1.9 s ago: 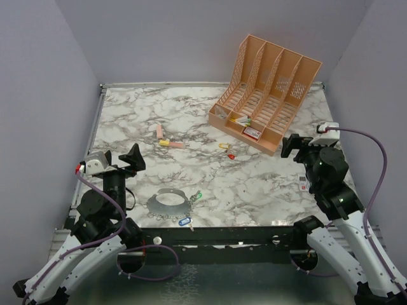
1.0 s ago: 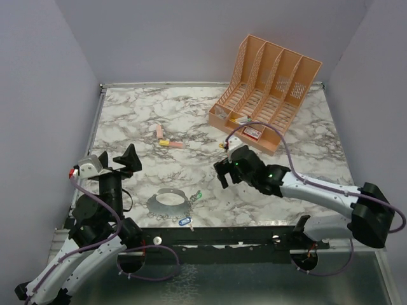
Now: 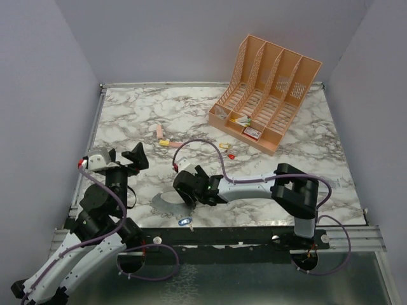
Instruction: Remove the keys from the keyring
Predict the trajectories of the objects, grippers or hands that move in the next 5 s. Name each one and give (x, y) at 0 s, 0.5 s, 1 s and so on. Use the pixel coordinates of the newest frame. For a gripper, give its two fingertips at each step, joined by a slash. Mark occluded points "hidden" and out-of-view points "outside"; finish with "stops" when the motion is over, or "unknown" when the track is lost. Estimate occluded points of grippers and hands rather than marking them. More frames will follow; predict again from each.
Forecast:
metal ring plate with small keyrings: (173, 203) (207, 182) (207, 182) (208, 180) (208, 179) (209, 179) (209, 179) (210, 178) (212, 174) (211, 175) (211, 177)
key with blue tag: (186, 223) (213, 201) (213, 201) (215, 200) (215, 200) (216, 199) (216, 199) (217, 197) (221, 188) stops
robot's left gripper: (115, 148)/(140, 142) (150, 149)/(174, 150) (169, 155)/(191, 161) (177, 159)/(197, 167) (182, 163)/(200, 172) (185, 165)/(203, 174) (186, 165)/(204, 174) (190, 168)/(207, 177) (199, 165)/(215, 178) (205, 168)/(214, 188) (213, 173)/(215, 191)
robot's right gripper: (189, 194)/(203, 183) (222, 178)/(237, 169) (223, 187)/(239, 185) (220, 190)/(235, 189) (224, 189)/(231, 189) (228, 188)/(230, 188) (225, 185)/(233, 185) (229, 183)/(230, 183) (228, 172)/(228, 172) stops

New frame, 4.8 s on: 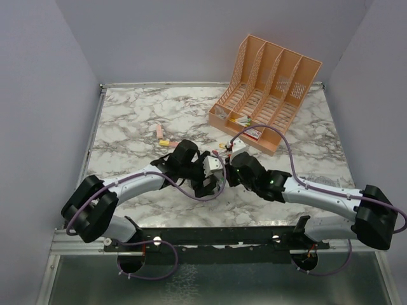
key with blue tag: (219, 185) hidden hidden hidden (221, 175) (221, 170) (219, 170) (219, 170) (219, 170) (220, 168) (221, 166)
robot's left gripper: (211, 172)/(215, 192) (211, 173)/(214, 192) (212, 173)/(214, 181) (213, 173)/(213, 174) (216, 171)/(216, 171) (216, 166)/(216, 166) (214, 164)/(215, 164) (215, 164)/(215, 164) (215, 164)/(215, 164) (215, 164)/(215, 164) (211, 166)/(211, 166)
robot's right gripper: (224, 172)/(224, 172) (224, 170)/(224, 170) (222, 171)/(222, 171) (220, 170)/(225, 169) (220, 186)/(231, 179) (217, 182)/(228, 172) (213, 173)/(224, 164) (215, 172)/(221, 167) (214, 172)/(220, 166) (216, 165)/(216, 165) (220, 167)/(221, 167)

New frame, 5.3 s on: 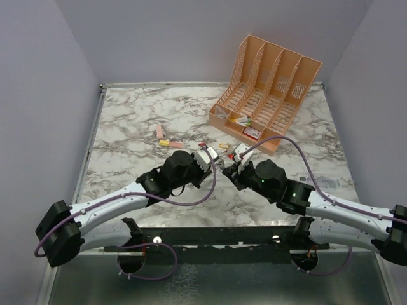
metal ring plate with small keyrings: (209, 173) (226, 186) (224, 184) (222, 187) (222, 189) (222, 189) (221, 189) (219, 187) (218, 185) (217, 183) (215, 181)
key with blue tag: (221, 165) (228, 175) (229, 177) (229, 180) (230, 181) (232, 182) (232, 183) (231, 183) (230, 184) (228, 181) (227, 178)
key with green tag: hidden (238, 196) hidden (234, 193) (232, 197) hidden (236, 186) (234, 184) (232, 182) (230, 179) (228, 175)
robot's left gripper: (211, 169)/(211, 170) (211, 167)/(217, 176) (216, 173)/(219, 185) (221, 176)/(221, 187) (224, 174)/(223, 185) (225, 182)/(225, 186) (224, 183)/(224, 183) (220, 181)/(220, 181) (220, 177)/(220, 177) (219, 175)/(219, 175) (215, 170)/(215, 170)
robot's right gripper: (224, 170)/(224, 170) (231, 177)/(231, 176) (234, 179)/(234, 178) (234, 180)/(234, 180) (233, 182)/(233, 182) (234, 182)/(234, 182) (236, 182)/(236, 182) (235, 185)/(235, 184) (235, 189)/(235, 189) (230, 187)/(230, 187) (229, 183)/(229, 183)

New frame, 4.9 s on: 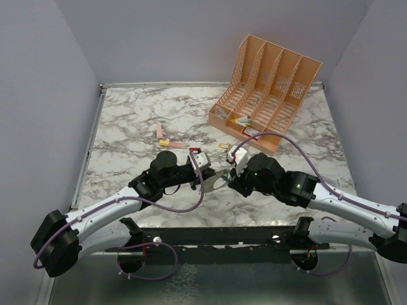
metal ring plate with small keyrings: (215, 181) (215, 179) (213, 179) (213, 179) (212, 181) (214, 185) (209, 184) (208, 184) (215, 188) (209, 186) (210, 187)
key with blue tag: (226, 178) (229, 176) (226, 174) (225, 173) hidden hidden hidden (213, 168) (217, 172) stops
key with green tag: (228, 175) (230, 175) (228, 177) (226, 177) hidden hidden hidden hidden (227, 184) (222, 179) (223, 183)
robot's left gripper: (215, 171)/(215, 171) (216, 170)/(216, 170) (216, 172)/(216, 172) (215, 170)/(215, 170) (209, 161)/(215, 171) (209, 165)/(216, 177) (210, 169)/(215, 176) (207, 167)/(213, 173) (206, 173)/(214, 179) (212, 174)/(219, 180) (212, 175)/(217, 178)
robot's right gripper: (229, 184)/(229, 184) (231, 179)/(231, 179) (229, 178)/(229, 178) (229, 171)/(229, 171) (234, 169)/(234, 169) (234, 169)/(234, 169) (228, 166)/(228, 166) (223, 172)/(223, 172) (226, 176)/(226, 176) (224, 177)/(225, 177) (224, 179)/(224, 179)

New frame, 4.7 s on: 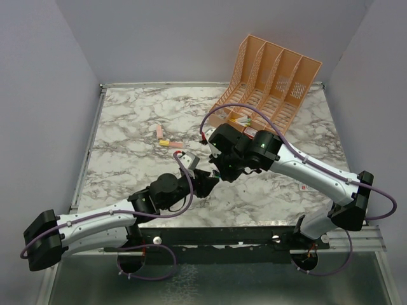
metal ring plate with small keyrings: (207, 185) (212, 188) (212, 192) (209, 198) (206, 203) (209, 203) (212, 204) (214, 208) (214, 211) (212, 212) (212, 214)
key with blue tag: (216, 173) (217, 175) (218, 180) (218, 186) (219, 193) (216, 197) (215, 201) (218, 206) (217, 208) (215, 206) (216, 203)
key with green tag: (219, 177) (224, 185) hidden hidden hidden hidden (217, 209) (223, 214) (222, 218) (215, 221) (218, 226)
robot's left gripper: (211, 173)/(219, 178) (214, 175)/(216, 177) (216, 184)/(216, 184) (216, 189)/(216, 189) (213, 191)/(213, 191) (211, 191)/(211, 191) (209, 191)/(209, 191) (212, 197)/(212, 197) stops
robot's right gripper: (224, 177)/(224, 177) (224, 179)/(224, 179) (228, 182)/(228, 181) (233, 188)/(233, 188) (225, 197)/(225, 197) (220, 197)/(221, 197) (227, 202)/(230, 191) (221, 190)/(224, 179) (216, 200)/(215, 190) (213, 200)/(213, 199) (214, 199)/(214, 199)

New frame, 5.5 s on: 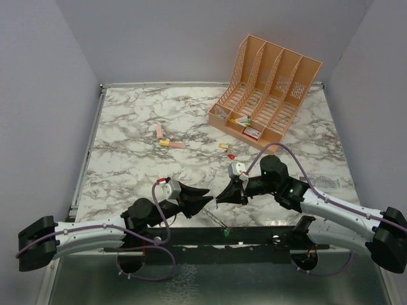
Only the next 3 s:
metal ring plate with small keyrings: (213, 217) (205, 258) stops
key with blue tag: (218, 202) (218, 198) (238, 186) (263, 176) (271, 176) (273, 175) (273, 174)
key with green tag: (226, 231) (233, 274) stops
robot's left gripper: (210, 191)/(213, 196) (210, 188)/(215, 195) (205, 174)/(218, 185) (192, 159)/(209, 169) (182, 157)/(201, 165) (162, 148)/(185, 153) (134, 143)/(160, 140)
robot's right gripper: (216, 200)/(216, 200) (217, 194)/(217, 194) (230, 176)/(230, 176) (267, 174)/(268, 175) (278, 176)/(289, 183) (283, 155)/(303, 168) (306, 141)/(329, 154)

